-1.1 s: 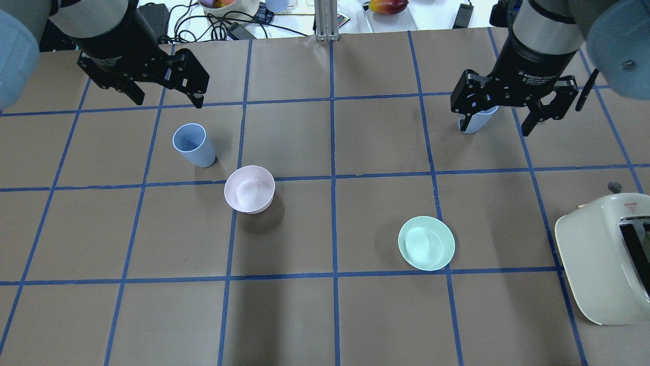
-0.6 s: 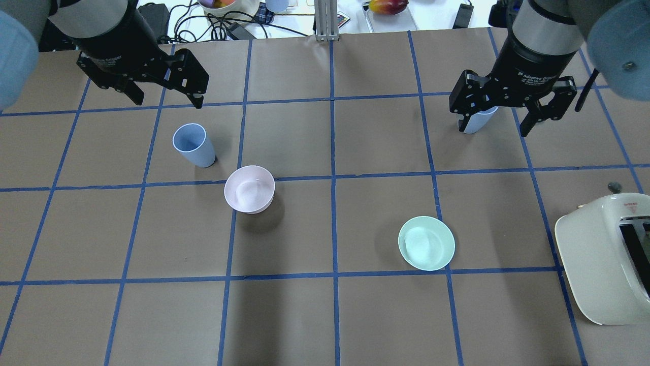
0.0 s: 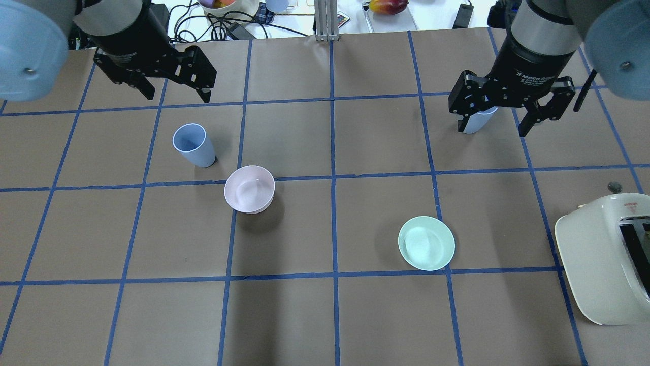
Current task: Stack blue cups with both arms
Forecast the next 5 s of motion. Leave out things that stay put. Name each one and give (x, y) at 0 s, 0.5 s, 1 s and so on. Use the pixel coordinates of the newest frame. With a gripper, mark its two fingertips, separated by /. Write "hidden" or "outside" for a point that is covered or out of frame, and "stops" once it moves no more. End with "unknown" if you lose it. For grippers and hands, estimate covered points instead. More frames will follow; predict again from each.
blue cup: (194, 145) (194, 145) (194, 145) (209, 138) (245, 122) (303, 126) (322, 130) (328, 129) stops
blue cup: (477, 110) (477, 110) (477, 110) (477, 110) (477, 110) (477, 110) (477, 110) (477, 110) (478, 110) (475, 103) (444, 96)
robot's left gripper: (156, 96)/(206, 98) (195, 108)/(235, 109) (187, 133)/(224, 134) (206, 137)/(216, 137) (260, 111)/(262, 111) (318, 114)/(320, 113) (335, 122)/(337, 121) (312, 99)/(334, 93) (249, 79)/(294, 73) (193, 98)/(246, 96) (165, 115)/(219, 108)
robot's right gripper: (462, 128)/(518, 132) (462, 128)/(517, 132) (460, 127)/(516, 132) (462, 116)/(516, 121) (476, 93)/(526, 98) (487, 87)/(529, 90) (486, 100)/(525, 104) (485, 103)/(522, 108) (486, 106)/(511, 110) (487, 100)/(493, 101) (475, 83)/(476, 84)

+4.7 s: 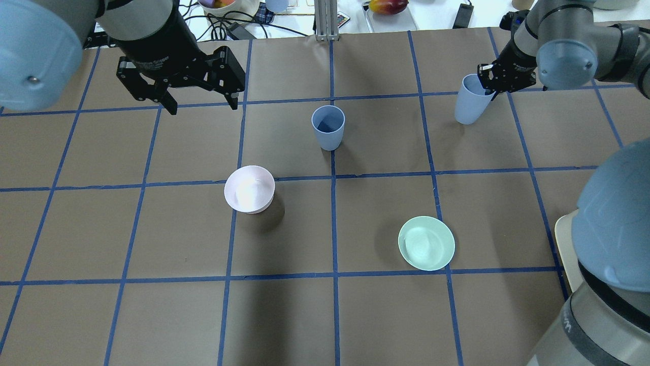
blue cup: (473, 99) (422, 94) (371, 90) (338, 90) (331, 95) (327, 100) (327, 104) (327, 108) (327, 112) stops
robot's left gripper: (179, 109)/(234, 104) (161, 114)/(215, 108) stops
robot's right gripper: (487, 96)/(489, 97) (450, 78)/(452, 78) (383, 82)/(385, 82) (350, 86)/(352, 86) (347, 92)/(349, 92) (345, 96)/(347, 97) (344, 101)/(347, 102) (335, 96)/(357, 101) (344, 84)/(385, 90) (407, 79)/(453, 81) (454, 91)/(508, 90)

